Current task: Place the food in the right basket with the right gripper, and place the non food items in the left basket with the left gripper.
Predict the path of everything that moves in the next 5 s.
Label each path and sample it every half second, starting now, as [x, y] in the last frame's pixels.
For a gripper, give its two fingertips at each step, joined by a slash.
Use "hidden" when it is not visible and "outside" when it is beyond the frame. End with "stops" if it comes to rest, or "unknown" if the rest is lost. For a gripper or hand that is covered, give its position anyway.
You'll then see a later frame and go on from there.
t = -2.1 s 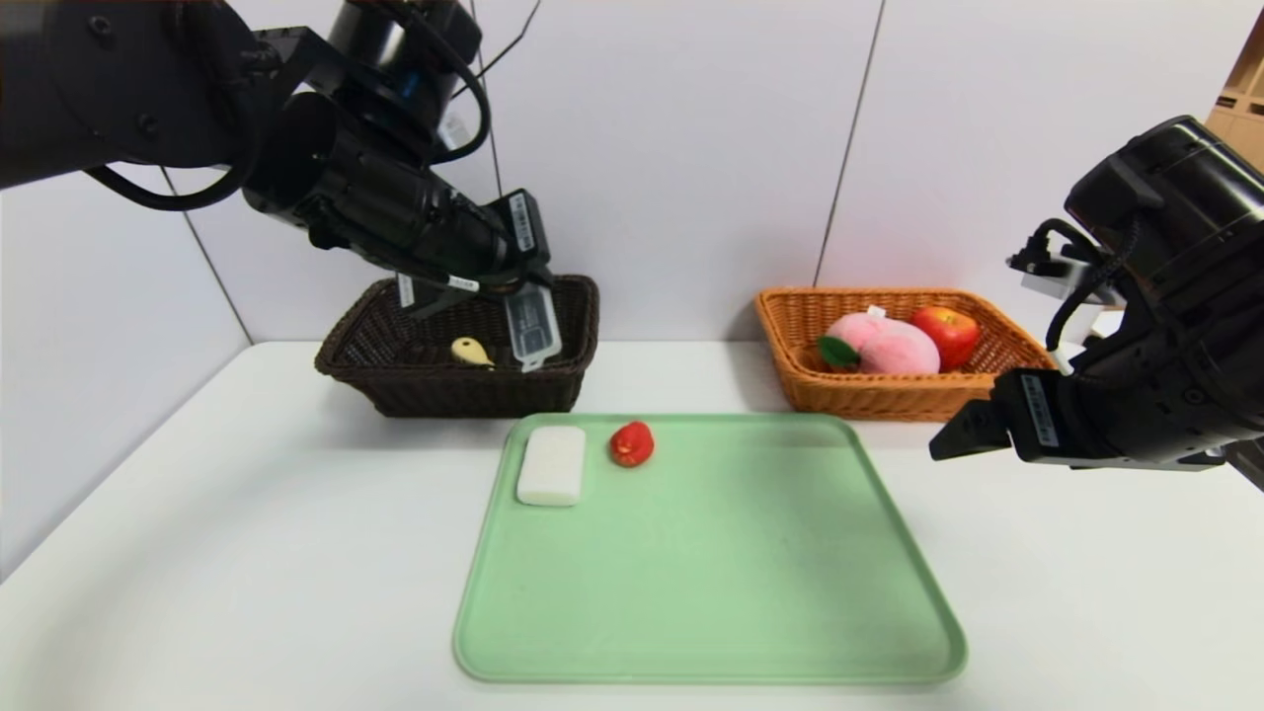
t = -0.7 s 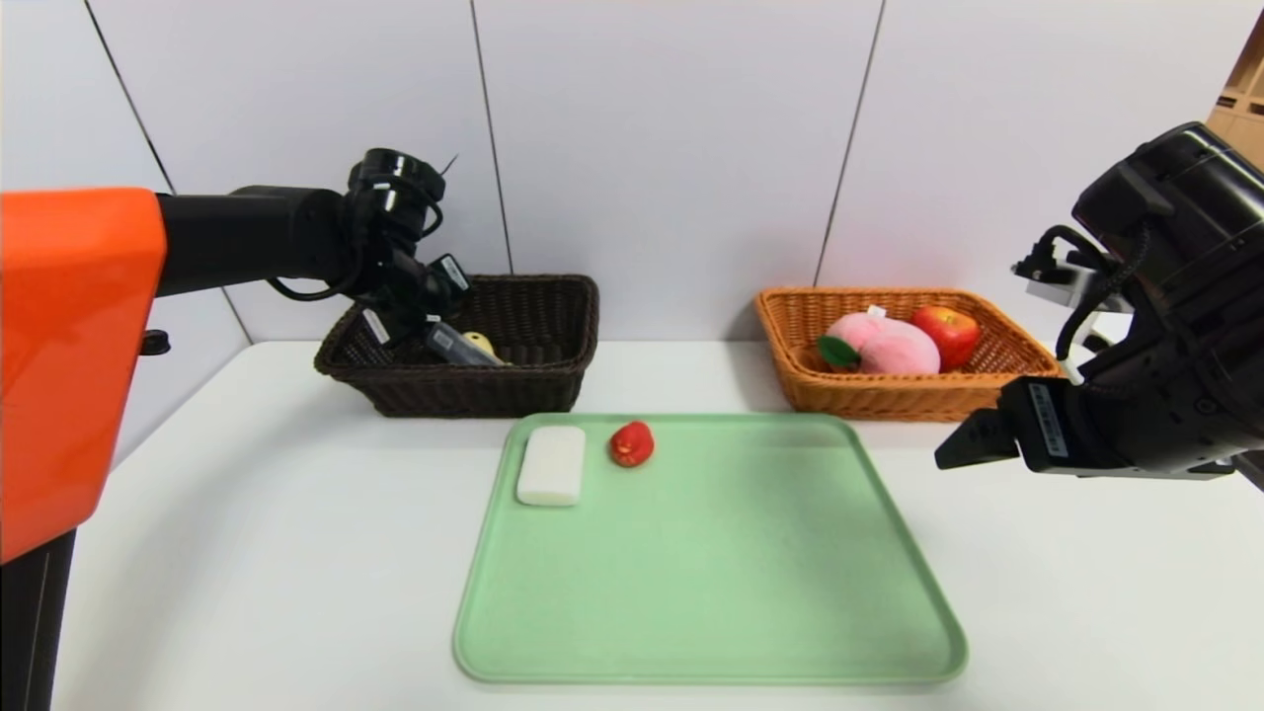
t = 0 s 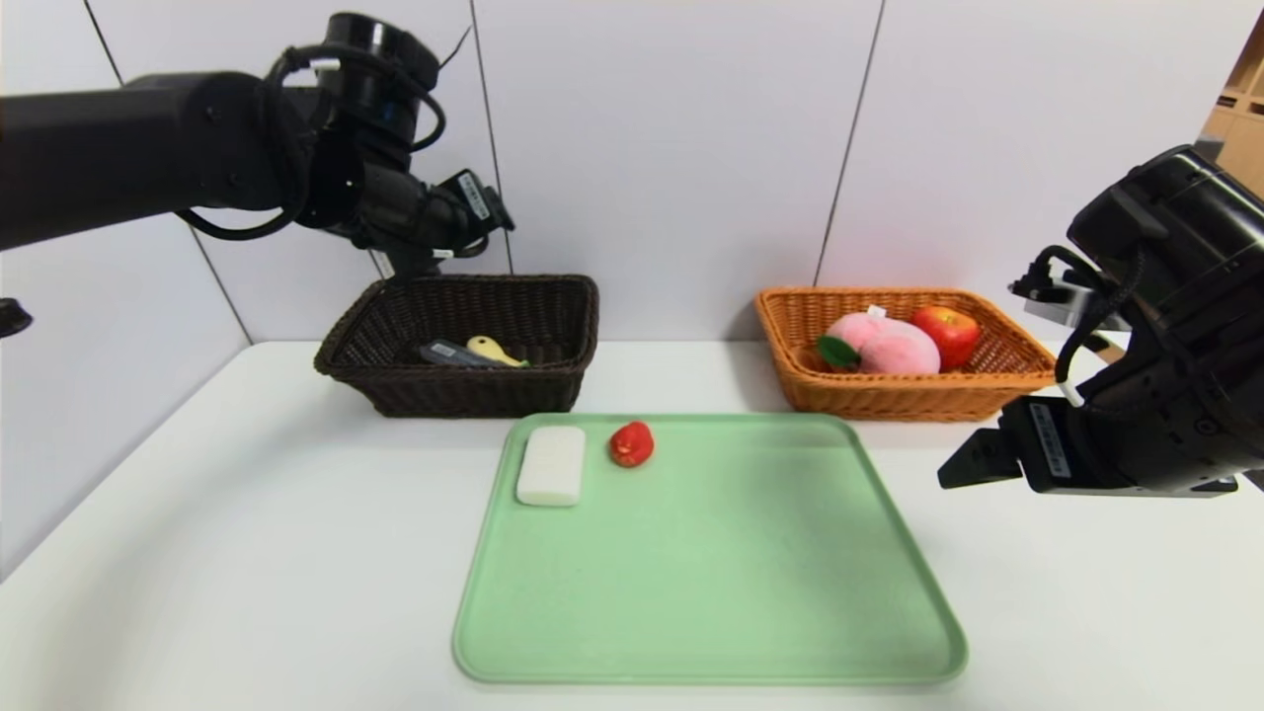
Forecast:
small red strawberry-like item: [630, 444] [630, 444] hidden hidden hidden hidden [630, 444] [630, 444] [642, 434] [655, 422] [668, 411]
robot's left gripper: [439, 268]/[507, 228] [491, 393]/[603, 390] [565, 447]/[680, 458] [603, 459]/[706, 471] [595, 445]/[692, 458] [596, 436]/[690, 447] [602, 433]/[690, 441] [601, 435]/[687, 444] [614, 436]/[675, 442] [628, 440]/[661, 444] [656, 400]/[693, 401]
robot's right gripper: [963, 484]/[1096, 487] [962, 487]/[1095, 489] [963, 494]/[1096, 495] [964, 497]/[1097, 498] [960, 506]/[1093, 505] [961, 515]/[1094, 512] [964, 524]/[1098, 521] [966, 529]/[1100, 525] stops

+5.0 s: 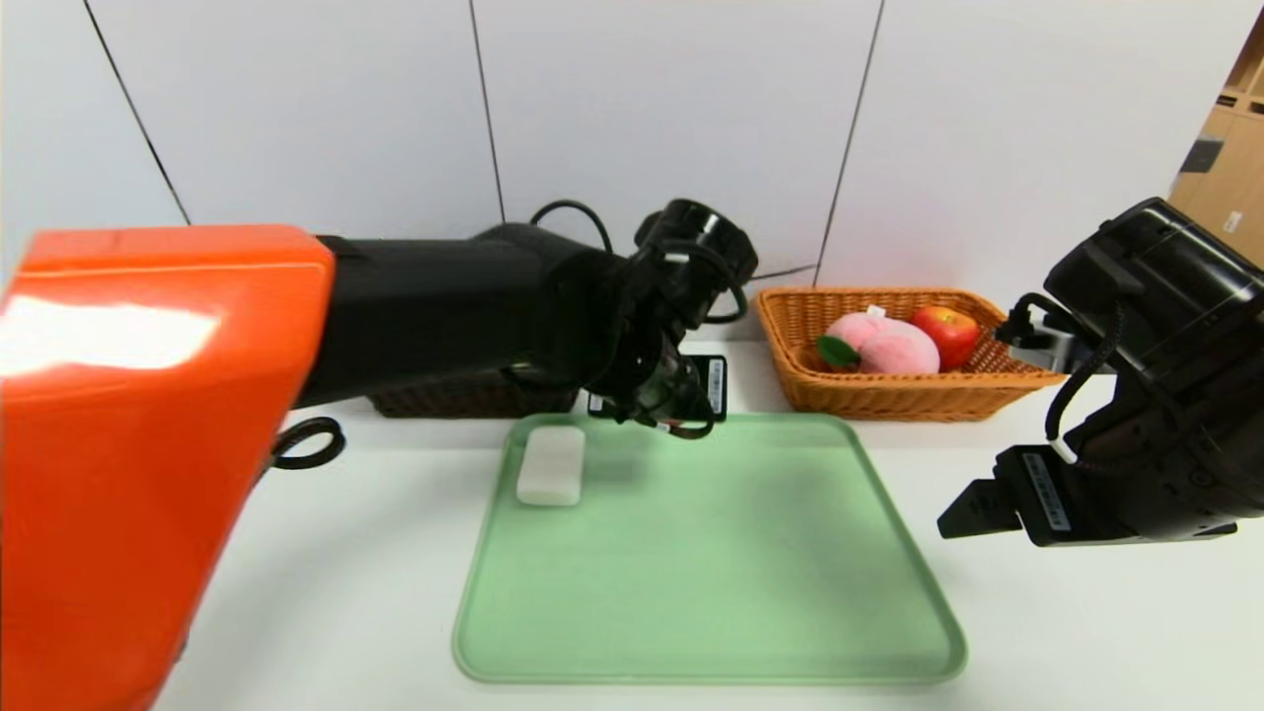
small red strawberry-like item: [668, 411] [561, 298] [438, 294] [438, 325] [435, 348] [427, 360] hidden hidden hidden hidden hidden
robot's left gripper: [656, 400]/[693, 401] [549, 288]/[587, 280] [426, 288]/[459, 281] [427, 320]/[457, 314] [434, 338]/[463, 334] [422, 340]/[476, 332] [418, 336]/[501, 330] [460, 406]/[567, 403] [489, 435]/[590, 435] [508, 448]/[603, 446] [512, 460]/[605, 459]
robot's right gripper: [963, 535]/[1096, 529] [963, 533]/[1096, 528] [932, 479]/[1058, 480] [883, 319]/[993, 324] [884, 332]/[994, 336] [886, 345]/[995, 348] [890, 360]/[1000, 362] [889, 374]/[999, 374] [888, 381]/[998, 381] stops

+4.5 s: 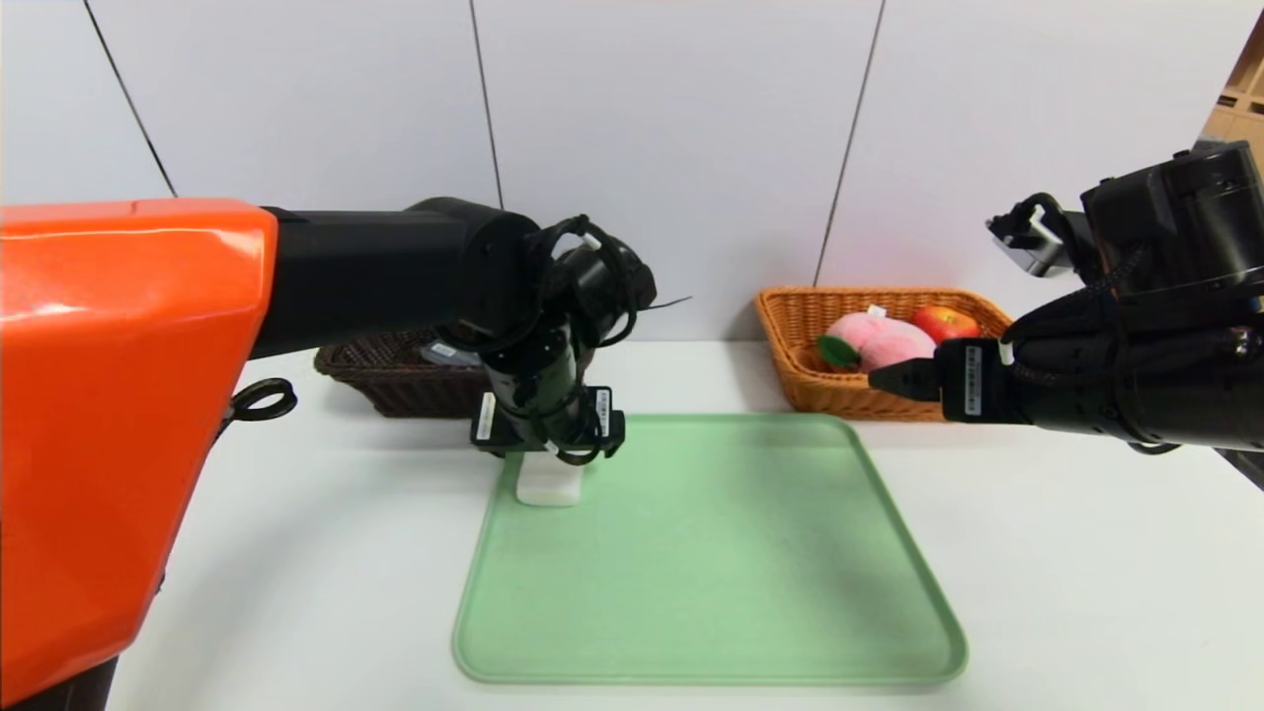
white soap bar: [551, 466] [551, 466] [551, 466] [563, 462] [603, 423] [635, 324] [542, 307] [466, 301] [457, 339] stops
robot's left gripper: [508, 449]/[604, 447] [512, 461]/[605, 460] [524, 466]/[599, 465] [535, 471]/[586, 471] [585, 442]/[640, 437] [610, 312]/[670, 294] [487, 266]/[539, 254] [447, 295]/[492, 285] [446, 325]/[487, 315] [445, 325]/[486, 316] [430, 325]/[493, 311]

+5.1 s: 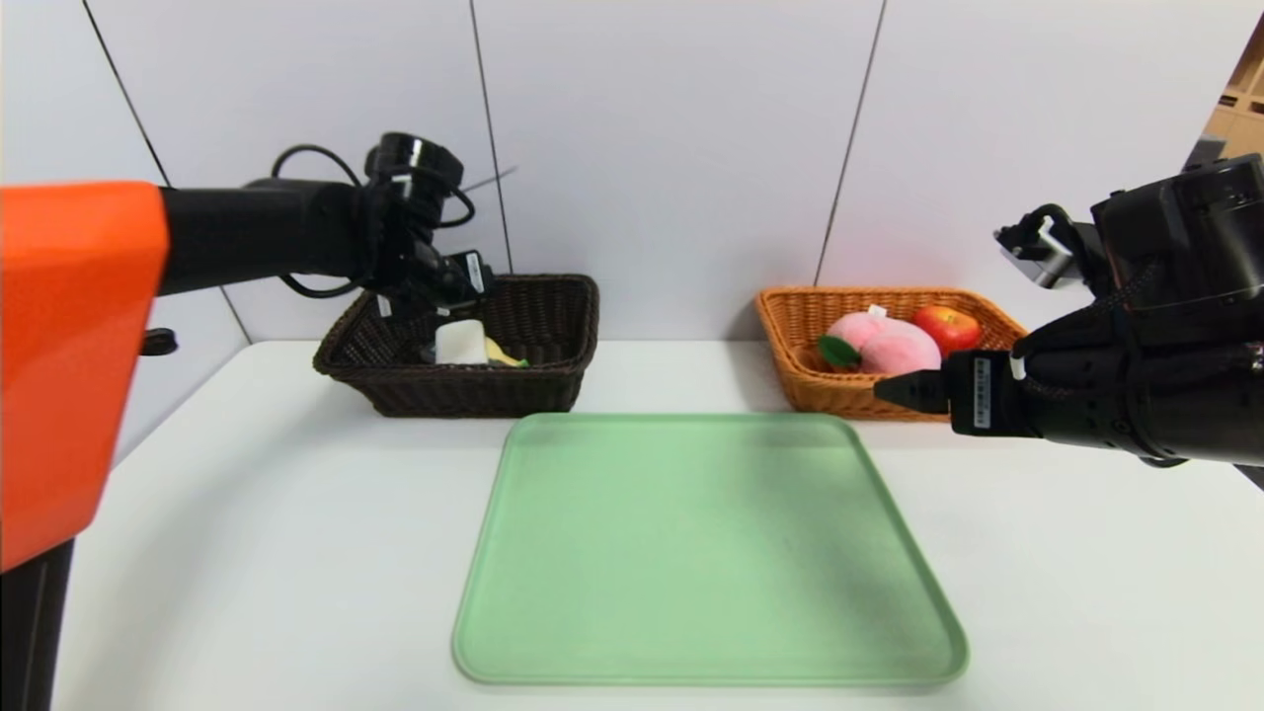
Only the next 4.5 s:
robot's left gripper: [421, 309]/[488, 293] [280, 249]/[391, 238] outside/[19, 415] outside outside outside outside outside outside outside
robot's right gripper: [894, 393]/[1005, 393] [987, 434]/[1111, 423] [1212, 445]/outside outside outside outside outside stops

